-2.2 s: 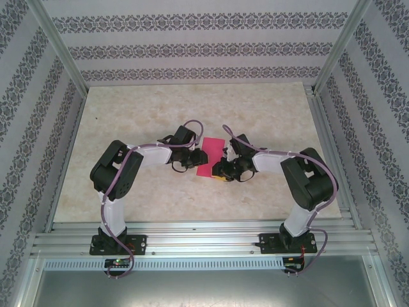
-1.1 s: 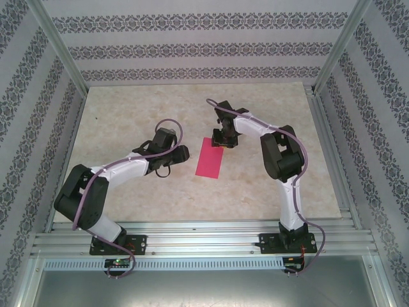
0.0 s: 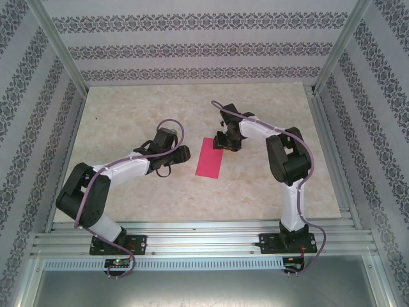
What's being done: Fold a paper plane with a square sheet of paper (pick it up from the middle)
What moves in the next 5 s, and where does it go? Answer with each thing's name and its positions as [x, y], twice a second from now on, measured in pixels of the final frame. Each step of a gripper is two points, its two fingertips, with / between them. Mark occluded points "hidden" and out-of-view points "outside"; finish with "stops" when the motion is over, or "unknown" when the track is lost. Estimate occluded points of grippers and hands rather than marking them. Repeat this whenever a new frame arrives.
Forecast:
red folded paper: [210, 158] [206, 159] [206, 159] [206, 159] [206, 159] [206, 158] [205, 156] [203, 155] stops
robot's left gripper: [177, 157]/[187, 154] [176, 156]/[186, 154] [171, 155]/[180, 152] [171, 153]/[179, 149] [172, 154]/[181, 150] [173, 154]/[181, 150] [173, 154]/[181, 150] [173, 154]/[181, 150] [173, 154]/[182, 150] [185, 159]/[192, 153] [191, 167]/[197, 160]
robot's right gripper: [217, 149]/[225, 150] [208, 147]/[217, 148] [209, 153]/[218, 149] [212, 177]/[214, 167] [211, 183]/[211, 173] [211, 182]/[211, 175] [211, 177]/[211, 173] [211, 172]/[211, 169] [210, 166]/[210, 165] stops

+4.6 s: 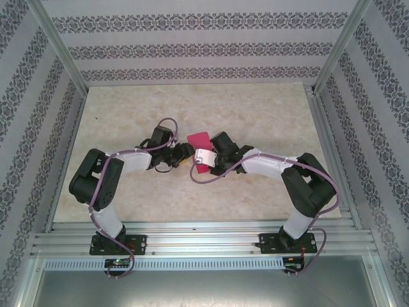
robot's left gripper: [187, 160]/[195, 154] [192, 167]/[198, 160] [198, 163]/[200, 160] [199, 163]/[200, 161] [199, 163]/[201, 161] [199, 163]/[201, 161] [195, 162]/[200, 156] [190, 151]/[195, 145] [193, 147]/[197, 142] [199, 152]/[203, 149] [204, 153]/[209, 150]
robot's right gripper: [209, 166]/[209, 166] [209, 166]/[210, 165] [210, 167]/[210, 165] [207, 172]/[208, 165] [200, 174]/[202, 165] [200, 171]/[201, 166] [201, 163]/[201, 163] [205, 154]/[205, 154] [209, 151]/[209, 151] stops

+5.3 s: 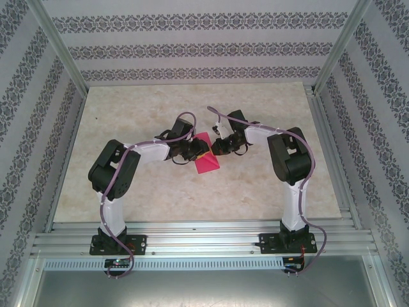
robot's right gripper: [212, 153]/[212, 153] [212, 153]/[212, 153] [213, 154]/[213, 154] [213, 154]/[213, 154] [213, 151]/[213, 151] [213, 153]/[213, 153] [213, 153]/[213, 153] [213, 153]/[213, 153] [214, 147]/[216, 147] [210, 161]/[210, 161] [214, 165]/[214, 165]

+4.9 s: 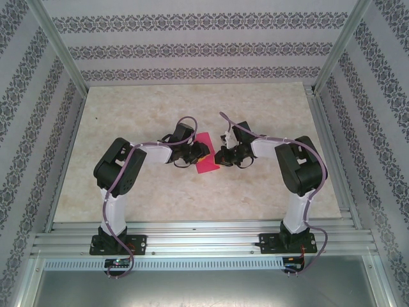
robot's left gripper: [204, 158]/[209, 154] [204, 158]/[209, 155] [204, 158]/[209, 155] [204, 158]/[209, 155] [204, 158]/[209, 155] [204, 158]/[209, 154] [207, 159]/[212, 155] [206, 159]/[210, 155] [201, 156]/[207, 151] [199, 154]/[206, 149] [189, 148]/[196, 142]

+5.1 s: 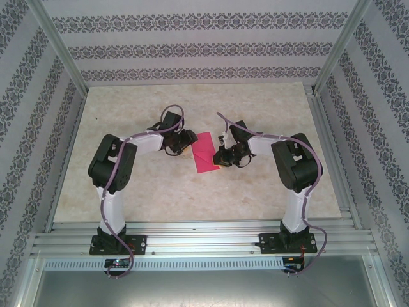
robot's left gripper: [188, 148]/[195, 141] [203, 150]/[209, 144] [203, 154]/[209, 149] [204, 149]/[213, 142] [208, 150]/[215, 145] [208, 154]/[215, 148] [206, 155]/[213, 150] [206, 155]/[213, 150] [206, 155]/[213, 149] [204, 147]/[213, 141] [200, 151]/[206, 146]
robot's right gripper: [213, 165]/[214, 165] [213, 162]/[214, 163] [214, 164]/[215, 165] [216, 169]/[217, 169] [216, 169]/[217, 169] [216, 169]/[217, 169] [216, 163]/[216, 164] [218, 167]/[220, 168] [215, 155]/[220, 156] [212, 157]/[217, 158] [212, 157]/[216, 158]

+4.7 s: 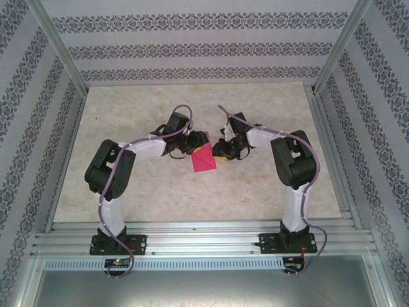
robot's left gripper: [201, 148]/[208, 142] [200, 154]/[205, 150] [199, 154]/[204, 150] [198, 154]/[202, 151] [195, 154]/[202, 148] [184, 152]/[194, 144] [183, 153]/[194, 144] [189, 143]/[198, 135] [198, 148]/[203, 142] [197, 148]/[203, 140] [201, 148]/[202, 145]
robot's right gripper: [212, 157]/[216, 158] [212, 157]/[216, 158] [206, 159]/[209, 160] [205, 157]/[208, 158] [206, 157]/[206, 157] [212, 154]/[212, 154] [212, 150]/[212, 151] [214, 146]/[214, 146] [212, 148]/[212, 148] stops

